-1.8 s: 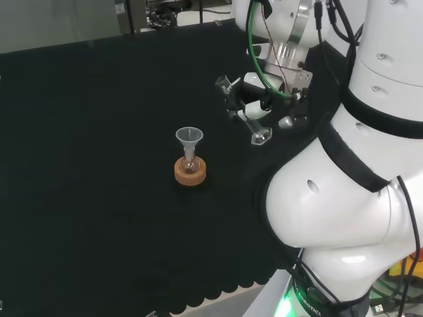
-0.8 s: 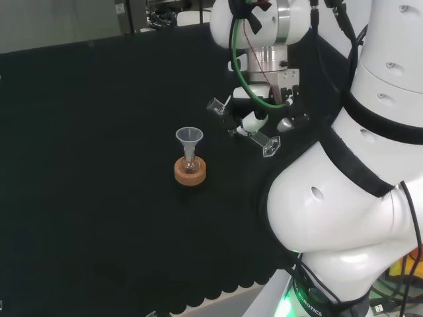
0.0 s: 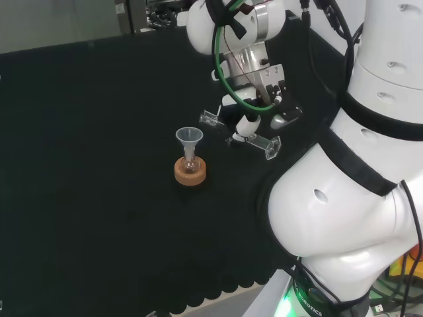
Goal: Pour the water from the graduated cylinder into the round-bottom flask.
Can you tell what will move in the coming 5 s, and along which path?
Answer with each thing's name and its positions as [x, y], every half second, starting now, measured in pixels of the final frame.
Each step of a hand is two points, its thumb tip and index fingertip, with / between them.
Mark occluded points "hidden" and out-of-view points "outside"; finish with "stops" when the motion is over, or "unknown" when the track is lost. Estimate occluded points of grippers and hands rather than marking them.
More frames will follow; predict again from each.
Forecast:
clear graduated cylinder: [240, 133] [239, 133] [237, 133] [236, 133] [235, 132] [231, 132] [232, 131] [236, 129] stops
five-fingered robot hand: [229, 141]/[220, 128] [228, 142]/[219, 129] [226, 143]/[217, 130] [225, 144]/[216, 131] [224, 144]/[214, 132] [220, 144]/[210, 132] [222, 143]/[211, 132] [225, 142]/[214, 130] stops

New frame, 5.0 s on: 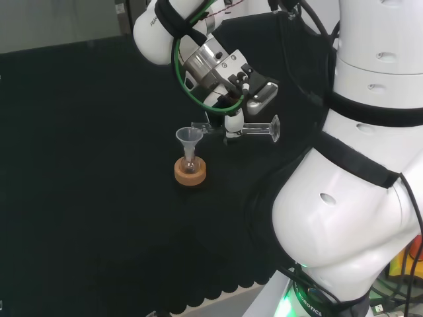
clear graduated cylinder: [235, 128] [237, 127] [239, 125] [238, 124] [237, 123] [238, 121] [238, 119] stops
five-fingered robot hand: [226, 142]/[214, 130] [228, 141]/[216, 129] [230, 140]/[218, 128] [229, 139]/[217, 128] [229, 138]/[216, 127] [230, 137]/[216, 126] [231, 136]/[217, 125] [231, 134]/[217, 123] [229, 134]/[216, 123] stops

